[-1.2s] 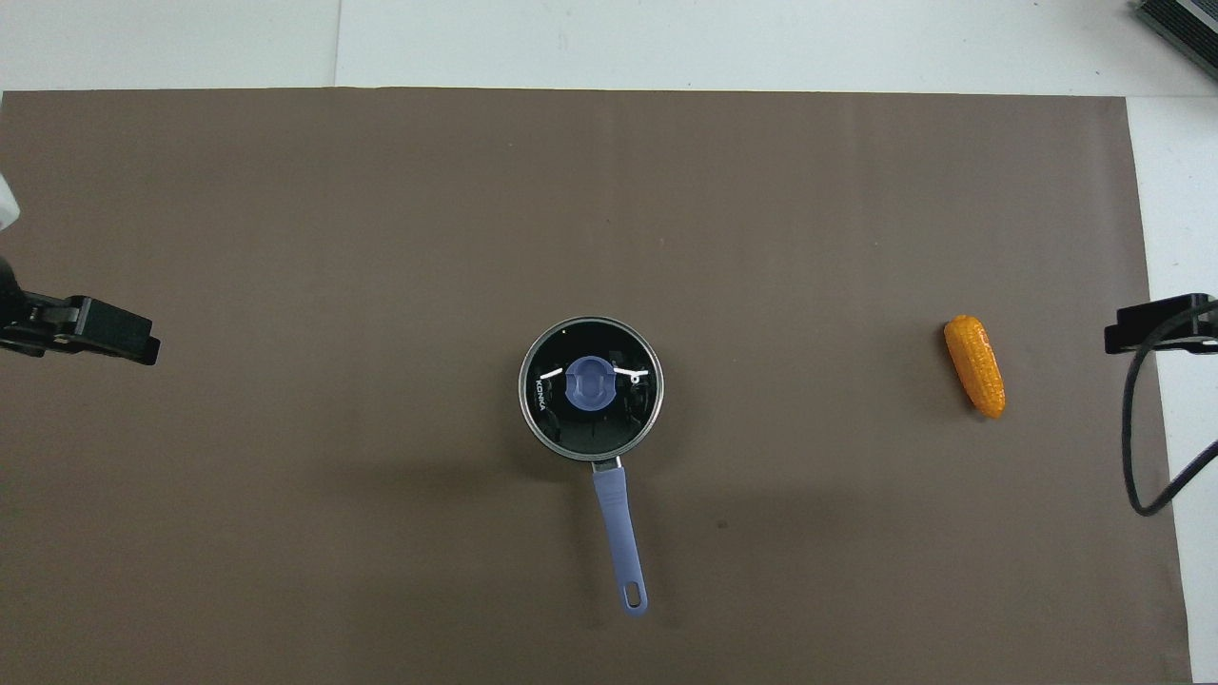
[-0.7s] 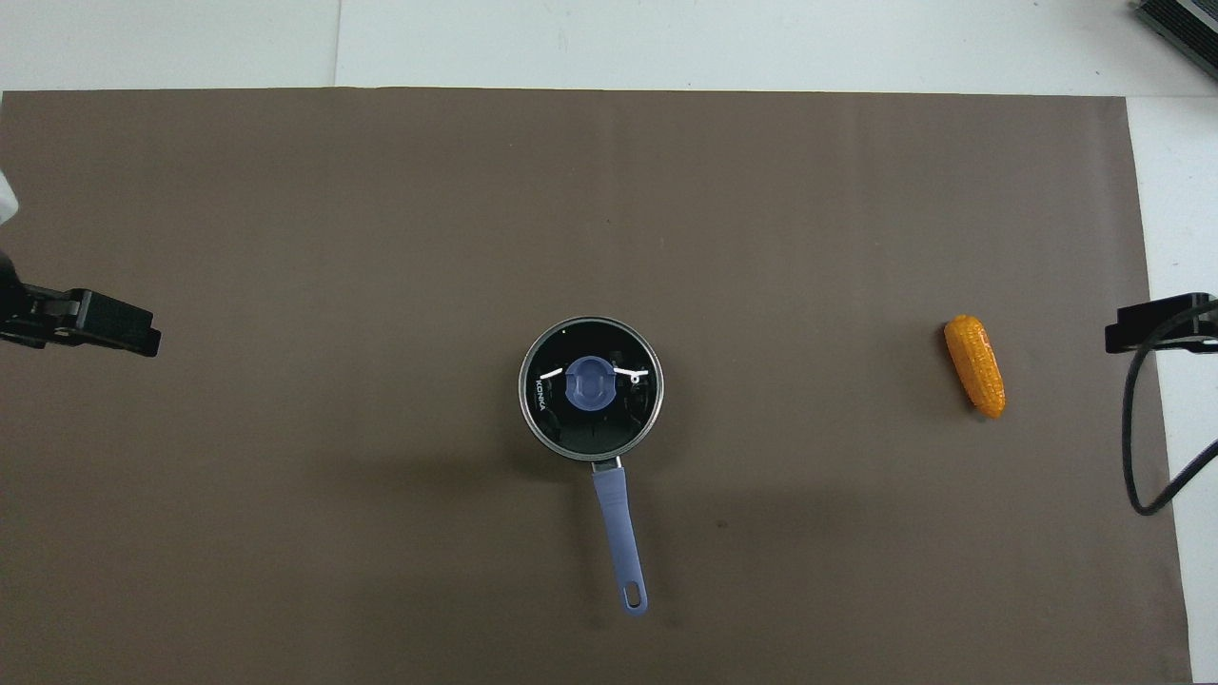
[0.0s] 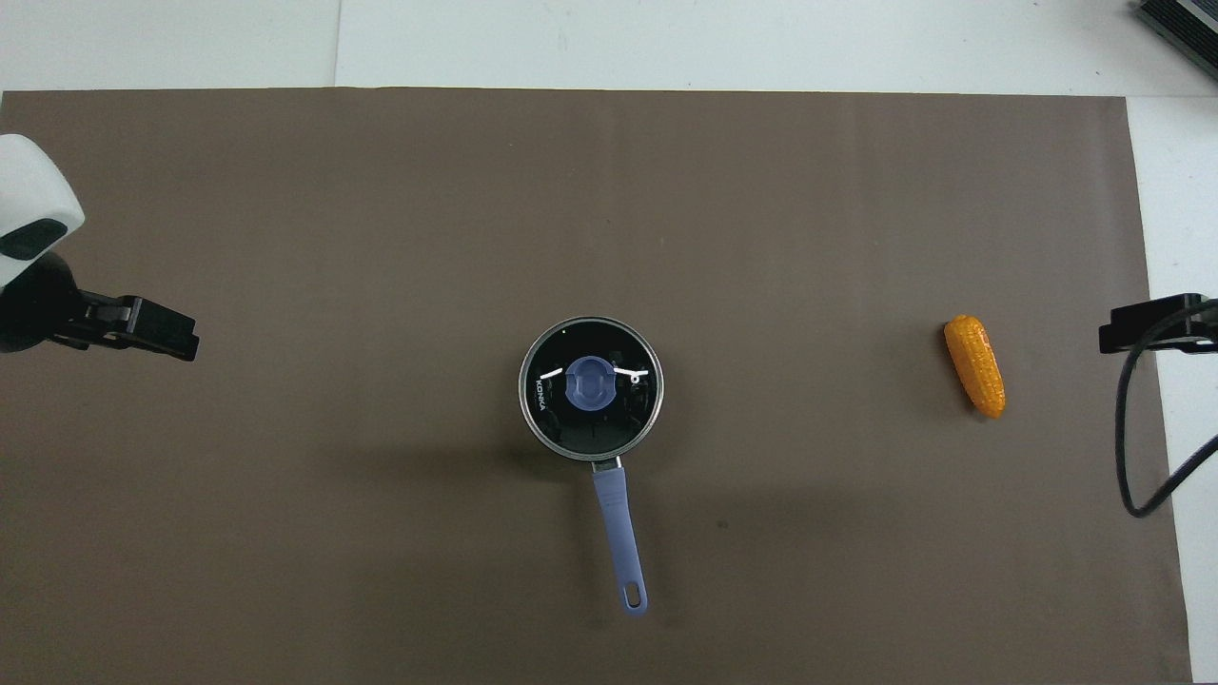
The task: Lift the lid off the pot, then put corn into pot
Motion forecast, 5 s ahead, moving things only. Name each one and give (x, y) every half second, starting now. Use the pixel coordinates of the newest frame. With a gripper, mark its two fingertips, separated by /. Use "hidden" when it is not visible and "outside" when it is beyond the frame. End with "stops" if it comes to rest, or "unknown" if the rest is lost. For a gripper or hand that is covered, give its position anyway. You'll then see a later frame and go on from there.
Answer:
glass lid with blue knob: (590, 388) (590, 388) (590, 388) (590, 388) (590, 388) (590, 388) (590, 388) (585, 380) (548, 359) (450, 327) (336, 312)
yellow corn cob: (974, 365) (974, 365) (974, 365) (974, 365) (974, 365) (976, 364) (995, 353) (1036, 327) (1005, 327) (859, 340) (697, 361)
robot's left gripper: (181, 346)/(79, 337) (266, 348)/(172, 334) (379, 352)/(288, 342) (452, 361)/(366, 356) (561, 367)/(483, 373) (619, 367)/(544, 380) (616, 370)/(548, 382) (606, 365)/(560, 374) (569, 339)/(522, 348) (468, 304)/(419, 306) (351, 289)/(302, 284)
robot's right gripper: outside/(1112, 340) (1170, 320)/(1065, 316) (1061, 303)/(981, 314) (1031, 321)/(965, 338) (997, 338)/(938, 359) (990, 340)/(944, 360) (994, 334)/(970, 343) (1040, 303)/(1011, 313) (1030, 305)/(996, 313) (860, 318)/(827, 327) (708, 328)/(677, 333)

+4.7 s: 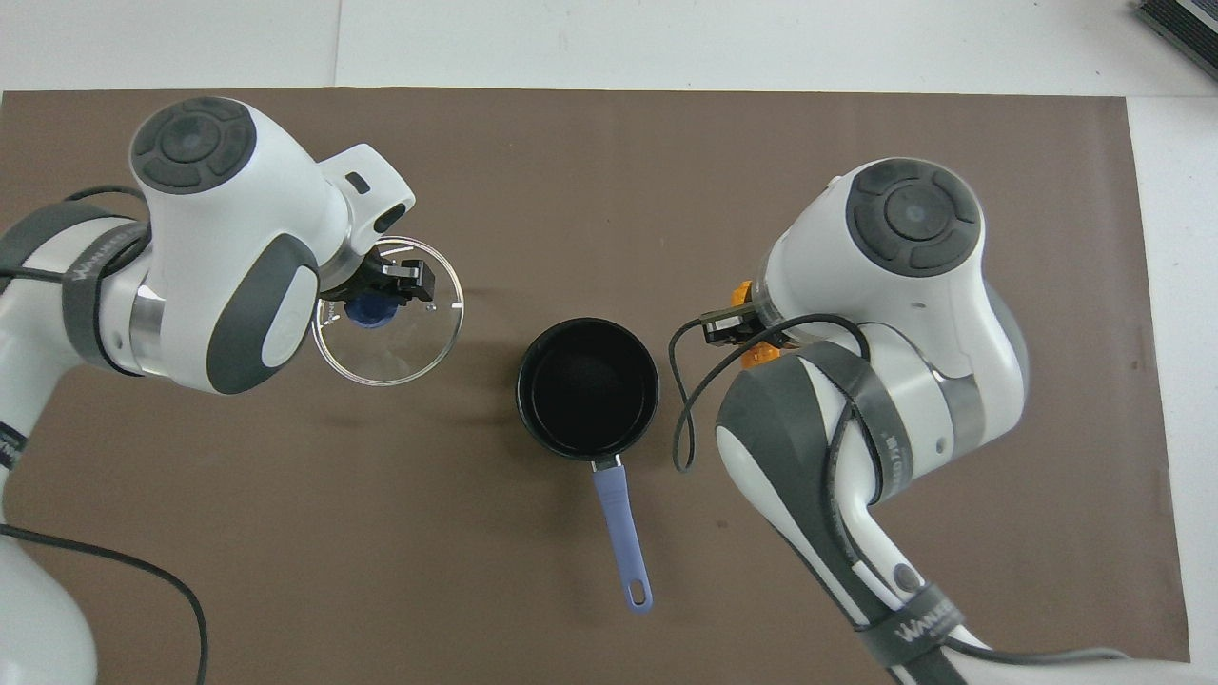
glass lid with blue knob: (388, 310) (286, 314) (238, 335) (266, 314) (278, 312) stops
yellow corn cob: (763, 346) (634, 375) hidden hidden hidden hidden (592, 390) stops
robot's left gripper: (406, 295)/(357, 293) (299, 300)/(251, 292) (248, 326)/(202, 315) (274, 305)/(231, 294) (292, 299)/(241, 286) (283, 274)/(213, 259) (250, 274)/(168, 271) (199, 293)/(106, 291) (160, 290)/(65, 289) (125, 303)/(24, 302) (108, 314)/outside
robot's right gripper: (772, 326)/(741, 332) (651, 329)/(620, 334) (606, 344)/(577, 350) (597, 361)/(569, 367) (599, 374)/(572, 380) (605, 375)/(572, 382) (640, 343)/(568, 355) (802, 294)/(715, 292) (982, 289)/(884, 281) (1108, 311)/(997, 292) (1189, 335)/(1069, 330)

